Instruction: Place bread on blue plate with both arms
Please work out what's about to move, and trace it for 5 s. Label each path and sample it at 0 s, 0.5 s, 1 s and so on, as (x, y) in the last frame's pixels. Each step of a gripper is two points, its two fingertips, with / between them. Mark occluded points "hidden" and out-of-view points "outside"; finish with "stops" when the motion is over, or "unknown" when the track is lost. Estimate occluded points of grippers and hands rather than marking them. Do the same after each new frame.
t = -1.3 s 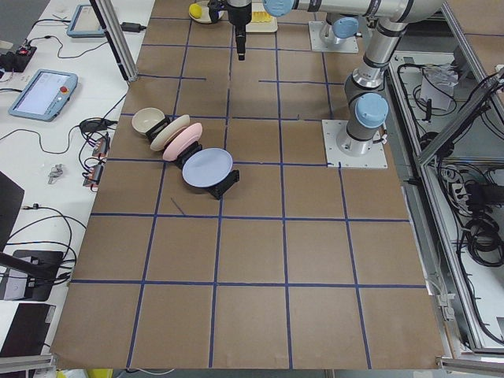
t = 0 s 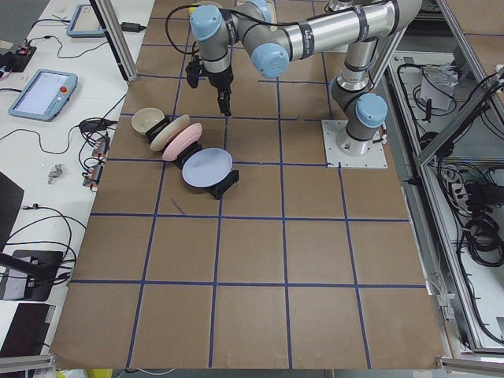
blue plate: (207, 168) (207, 168) (207, 168) (207, 168) (207, 168) (214, 158) (228, 141) (241, 113) (239, 92) (230, 76) (226, 71)
right gripper: (228, 116)/(224, 111) (218, 143)/(215, 139) (209, 171)/(206, 166) (200, 199)/(197, 194) (197, 198)/(195, 195) (204, 186)/(202, 184) (218, 167)/(217, 165) (233, 134)/(232, 132) (230, 111)/(228, 109) (220, 94)/(219, 92) (214, 87)/(213, 85)

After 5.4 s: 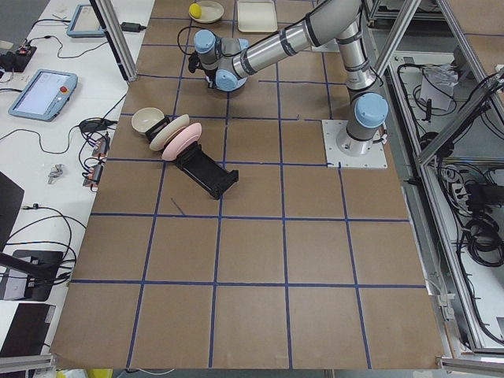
left gripper: outside outside outside outside (221, 70)/(220, 66) (223, 73)/(222, 69) (219, 64)/(218, 60) (208, 37)/(208, 33) (210, 33)/(210, 30) (212, 30)/(212, 27) (213, 28)/(213, 25)
right gripper: (213, 89)/(212, 87) (214, 89)/(213, 84) (218, 85)/(218, 80) (229, 76)/(228, 71) (239, 67)/(239, 63) stops

